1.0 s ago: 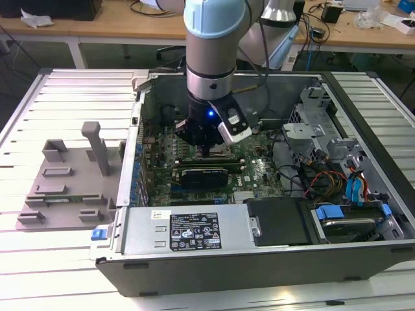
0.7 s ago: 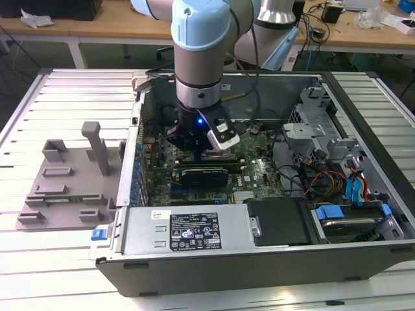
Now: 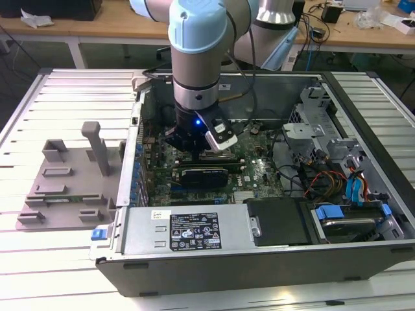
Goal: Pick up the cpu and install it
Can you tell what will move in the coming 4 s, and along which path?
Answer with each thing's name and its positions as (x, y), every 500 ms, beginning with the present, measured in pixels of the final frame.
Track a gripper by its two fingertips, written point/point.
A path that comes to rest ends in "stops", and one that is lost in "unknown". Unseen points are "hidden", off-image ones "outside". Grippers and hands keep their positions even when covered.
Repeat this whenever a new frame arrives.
gripper: (195, 160)/(195, 160) (195, 158)/(195, 158) (195, 157)/(195, 157) (196, 153)/(196, 153) (205, 153)/(204, 153) (218, 152)/(217, 152) (221, 152)/(221, 152) (222, 150)/(222, 150) (223, 147)/(222, 147)

